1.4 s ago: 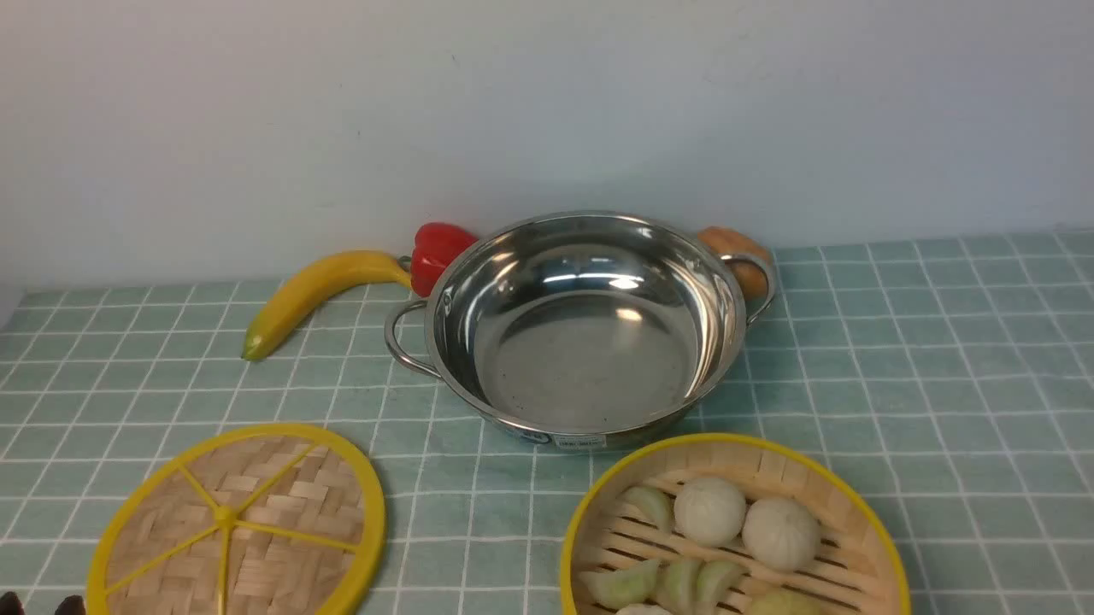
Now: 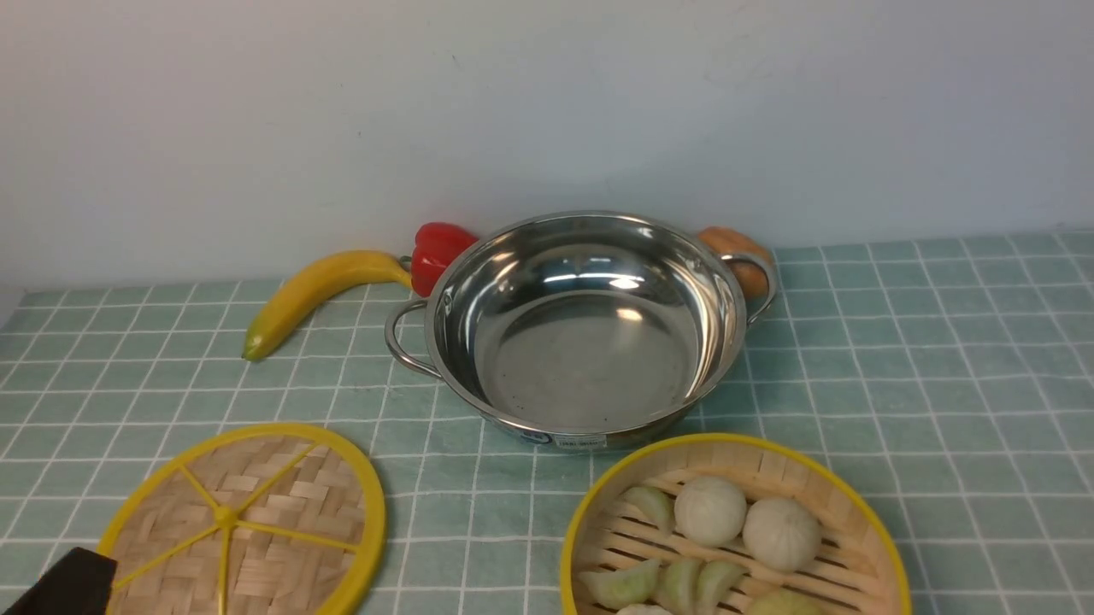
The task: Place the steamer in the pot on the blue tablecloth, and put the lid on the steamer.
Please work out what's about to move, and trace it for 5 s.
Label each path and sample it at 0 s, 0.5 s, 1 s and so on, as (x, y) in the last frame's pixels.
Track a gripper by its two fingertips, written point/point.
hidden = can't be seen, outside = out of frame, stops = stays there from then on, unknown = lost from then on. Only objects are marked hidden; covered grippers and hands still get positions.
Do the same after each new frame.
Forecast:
yellow-rimmed bamboo steamer with dumplings: (735, 562) (735, 562) (735, 562) (735, 562) (735, 562) (735, 562) (735, 562) (761, 571) (804, 585) (810, 557) (680, 414)
robot's left gripper: (94, 590)/(98, 568) outside outside (44, 469)/(96, 465) (65, 561)/(114, 561) (73, 561)/(122, 560) stops
robot's right gripper: outside outside outside (953, 458)/(996, 444) (917, 514)/(956, 499) (874, 551)/(909, 535) (879, 523)/(915, 512) (864, 529)/(899, 518) (901, 563)/(910, 560) (955, 493)/(967, 488) (754, 302)/(763, 298)

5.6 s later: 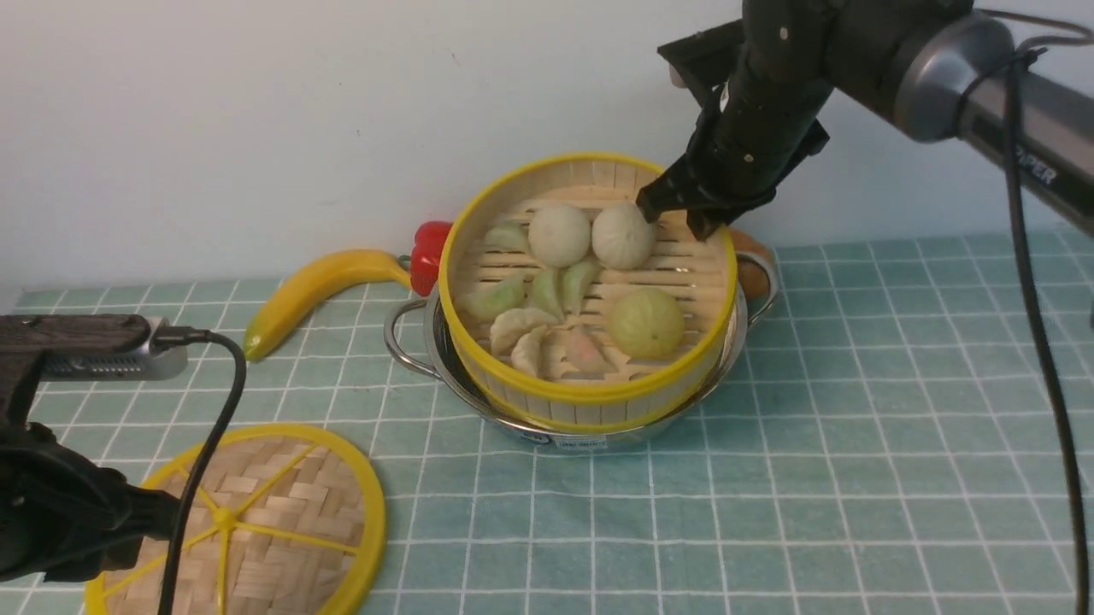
yellow-rimmed bamboo steamer with dumplings: (586, 292) (585, 304) (583, 321) stops
yellow-rimmed woven bamboo lid: (236, 533) (236, 533) (236, 533) (236, 533) (236, 533) (236, 533) (225, 524) (214, 441) (394, 251) (571, 282) (578, 297)
robot's left gripper: (80, 549)/(128, 548) (84, 549)/(132, 548) (85, 549)/(132, 548) (89, 535)/(137, 534) (136, 489)/(179, 488) (192, 506)/(230, 505) (218, 523)/(248, 522) (153, 396)/(174, 398) (414, 215)/(432, 219) (565, 243)/(581, 251) (583, 256)/(598, 264)
robot's right gripper: (698, 228)/(706, 225) (688, 250)/(696, 248) (681, 283)/(688, 281) (665, 287)/(690, 279) (661, 219)/(708, 206) outside outside outside outside outside outside

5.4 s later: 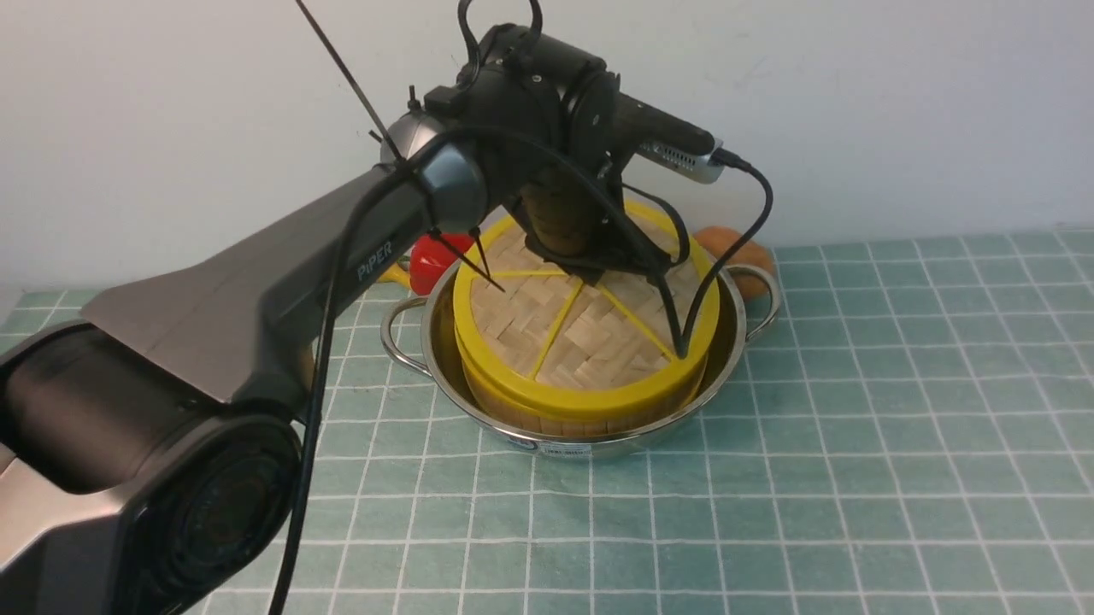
robot's left gripper: (587, 269)/(602, 277) (580, 263)/(596, 271) (580, 274)/(595, 282) (559, 242)/(606, 268) outside outside outside outside outside outside outside

